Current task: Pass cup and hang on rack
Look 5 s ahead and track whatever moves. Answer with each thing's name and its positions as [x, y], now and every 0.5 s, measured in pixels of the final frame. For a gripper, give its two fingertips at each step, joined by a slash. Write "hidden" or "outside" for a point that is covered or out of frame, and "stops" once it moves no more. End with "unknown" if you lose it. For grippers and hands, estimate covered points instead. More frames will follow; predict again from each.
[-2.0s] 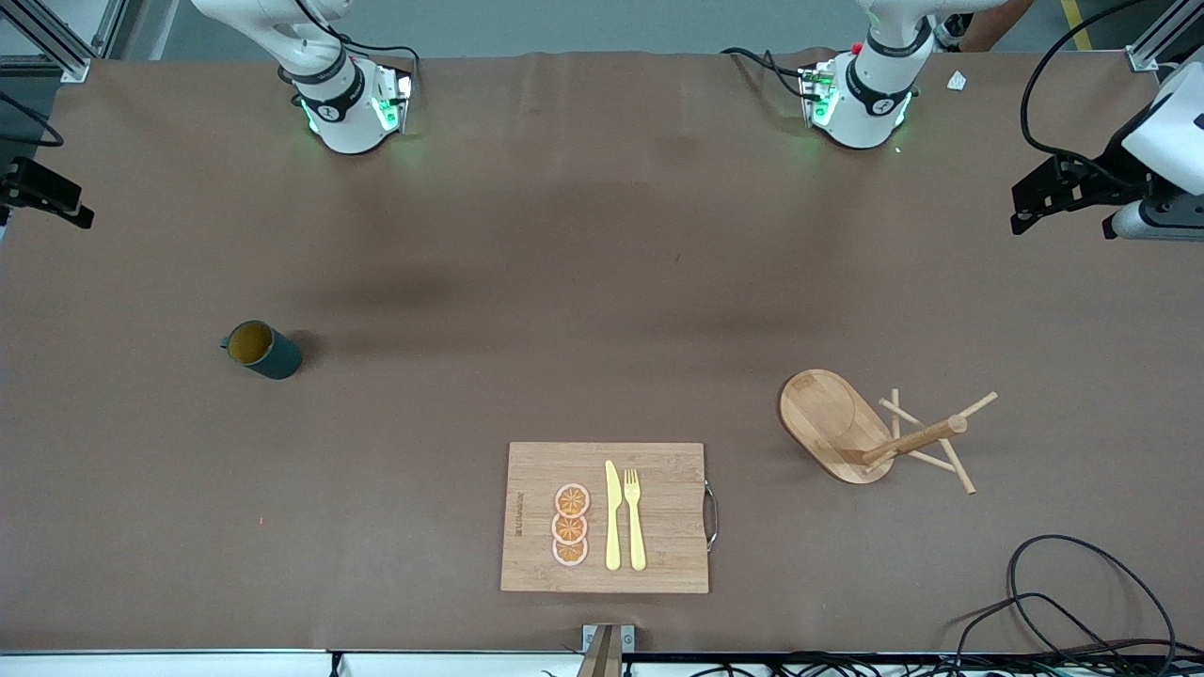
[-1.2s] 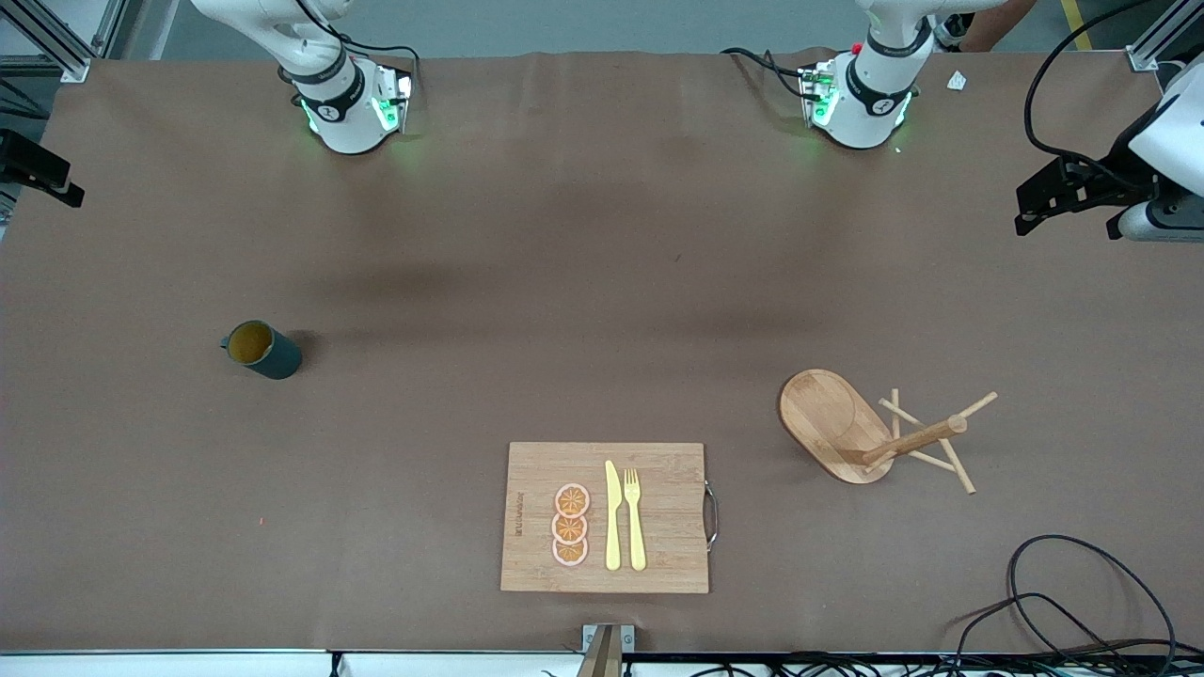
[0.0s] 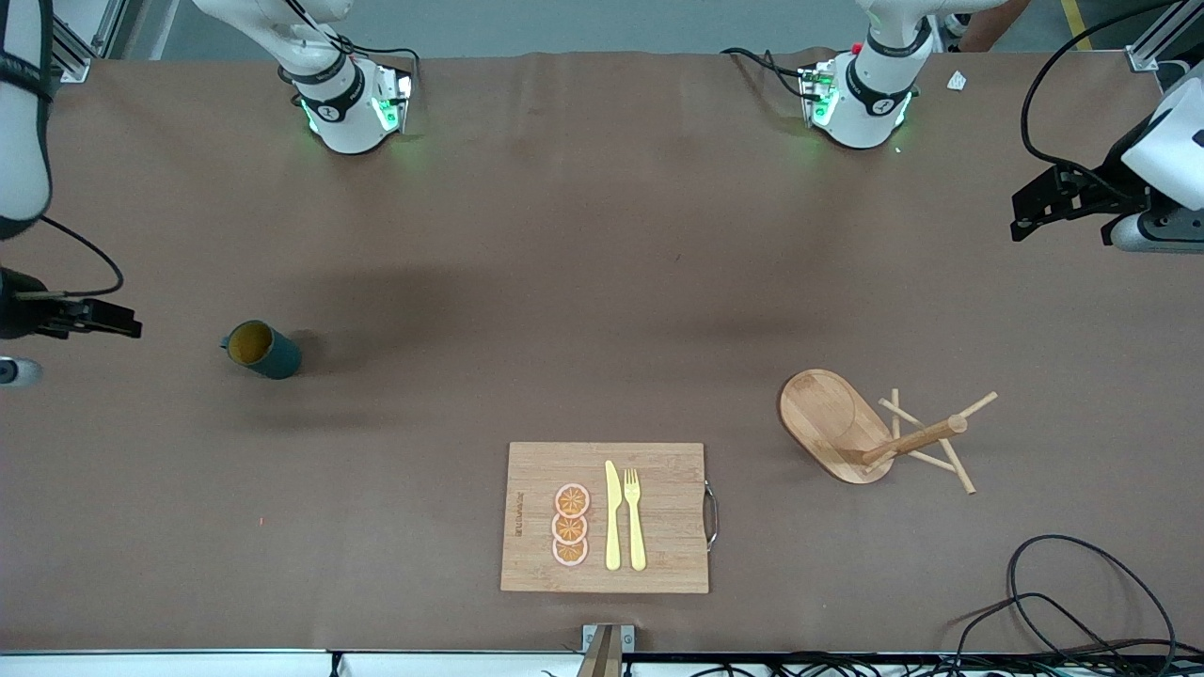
dark teal cup: [263, 350] [263, 350] [263, 350] [271, 350] [331, 344] [462, 320] [573, 300] [605, 307] [614, 313] stops
robot's left gripper: [1017, 235]/[1100, 238] [1016, 236]/[1100, 239] [1019, 235]/[1103, 238] [1019, 235]/[1103, 238] [1020, 235]/[1104, 238] [1017, 239]/[1100, 243] [1016, 245]/[1099, 248] [1011, 252]/[1092, 255] [1002, 260]/[1082, 261] [994, 263]/[1072, 258] [946, 259]/[1024, 258]
robot's right gripper: [70, 333]/[137, 331] [153, 356]/[205, 341] [207, 357]/[248, 344] [238, 359]/[253, 354] [286, 352]/[288, 351] [447, 314]/[450, 314] [555, 294]/[557, 294] [587, 307]/[589, 307] [599, 309]/[601, 309] [588, 312]/[616, 313] [502, 313]/[559, 313]

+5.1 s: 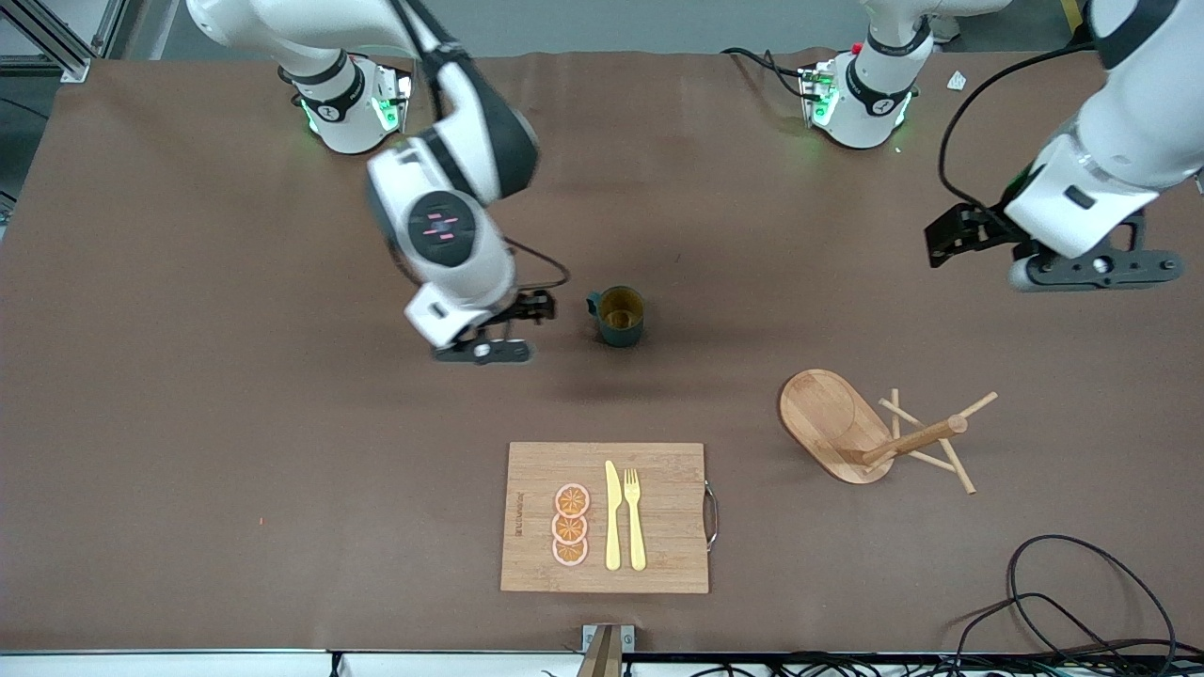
robot's left gripper: [932, 262]/[1009, 259] [823, 288]/[894, 278] [728, 299]/[794, 283] [626, 298]/[677, 272] [584, 287]/[626, 256] [574, 300]/[607, 267] [580, 315]/[609, 285] [583, 314]/[605, 290] [587, 313]/[605, 294] [594, 308]/[601, 301] [588, 308]/[596, 301]
robot's right gripper: [475, 318]/[534, 317] [294, 341]/[357, 338] [124, 334]/[195, 336] [61, 329]/[135, 329] [57, 327]/[131, 327] [58, 327]/[132, 327] [65, 325]/[138, 328] [89, 313]/[162, 319] [77, 306]/[150, 312] [66, 278]/[140, 285] [63, 254]/[138, 260]

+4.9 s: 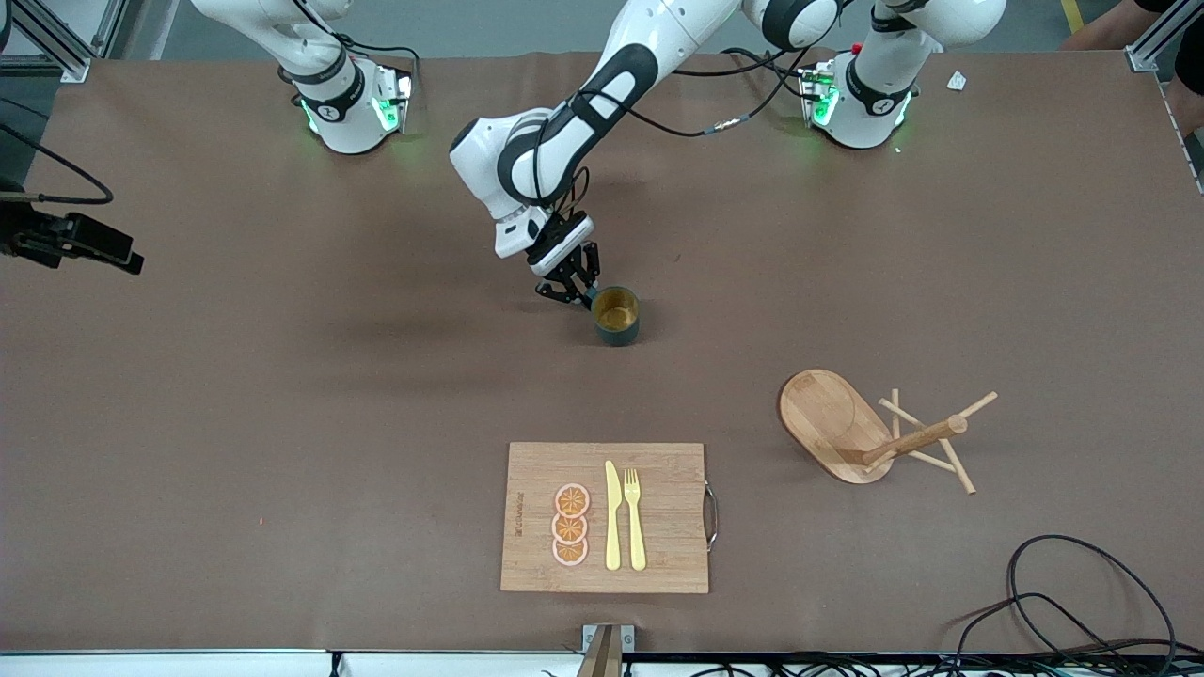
dark teal cup: [613, 316] [626, 328] [650, 345] [729, 388] [798, 425] [827, 405] [847, 402] [866, 402] [877, 405] [883, 409] [883, 413]
robot's left gripper: [591, 307]/[598, 300] [592, 318]/[600, 309] [607, 325]/[615, 315] [699, 370]/[705, 356] [793, 413]/[795, 398] [845, 389]/[848, 375] [857, 393]/[859, 379] [882, 397]/[884, 382] [897, 404]/[898, 390] [904, 409]/[905, 395] [903, 413]/[905, 392]
robot's right gripper: [62, 262]/[137, 267] [63, 240]/[138, 244] [50, 233]/[126, 238] [32, 216]/[109, 219] [18, 203]/[98, 205] stops

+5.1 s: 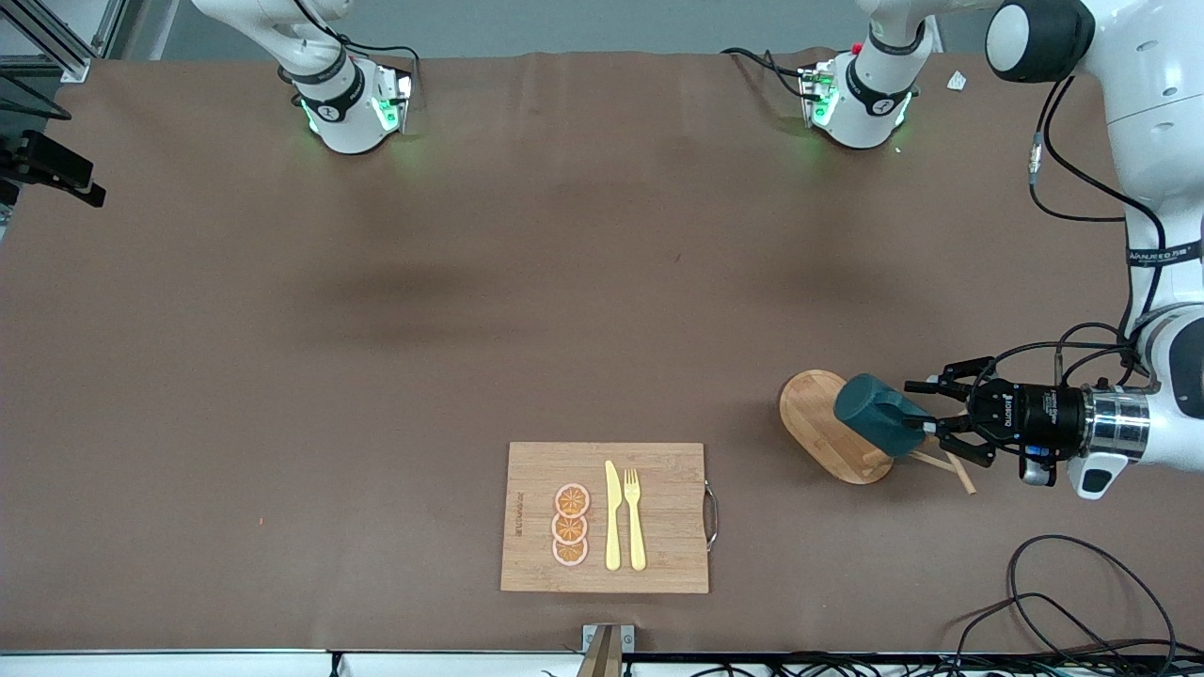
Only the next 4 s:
robot's left gripper: [904, 417]/[906, 389] [927, 437]/[927, 374] [950, 410]/[952, 347] [896, 420]/[924, 374] [844, 426]/[905, 396] [872, 419]/[944, 404] [921, 322]/[1006, 312] [1004, 251]/[1095, 241] [1025, 207]/[1108, 201]

